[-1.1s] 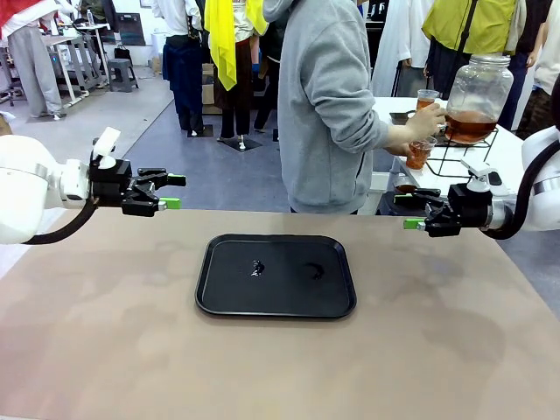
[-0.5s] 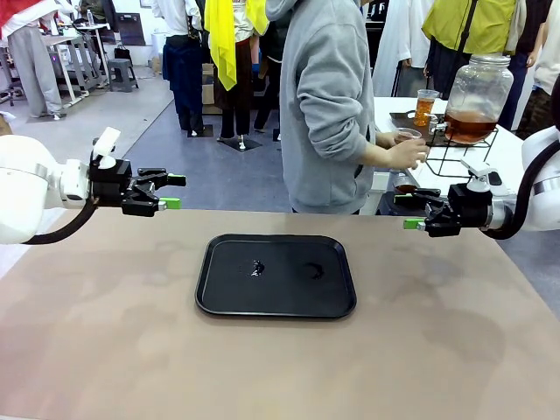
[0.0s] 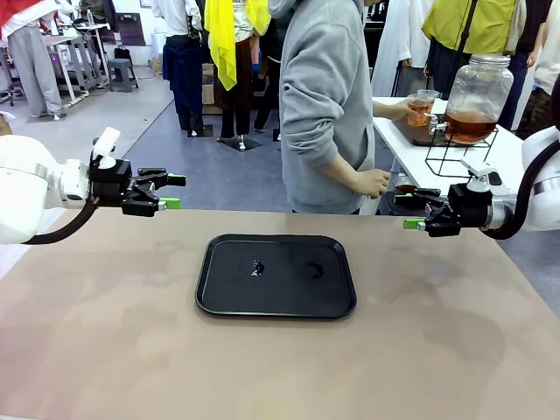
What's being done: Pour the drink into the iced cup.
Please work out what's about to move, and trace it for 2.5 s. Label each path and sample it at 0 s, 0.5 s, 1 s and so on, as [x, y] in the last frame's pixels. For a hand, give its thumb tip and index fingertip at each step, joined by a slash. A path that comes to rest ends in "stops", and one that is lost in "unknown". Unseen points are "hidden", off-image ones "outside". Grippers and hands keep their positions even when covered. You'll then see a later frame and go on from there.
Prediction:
clear plastic cup of iced tea: [419, 111] [425, 116] [432, 121] [437, 125] stops
hand on the left: [388, 175]/[388, 183] [379, 184]/[377, 192] [370, 193]/[366, 202] [362, 200]/[358, 209] outside outside
hand on the right: [417, 115]/[424, 103] [421, 118]/[428, 108] [426, 121]/[432, 113] [430, 124]/[436, 116] outside outside

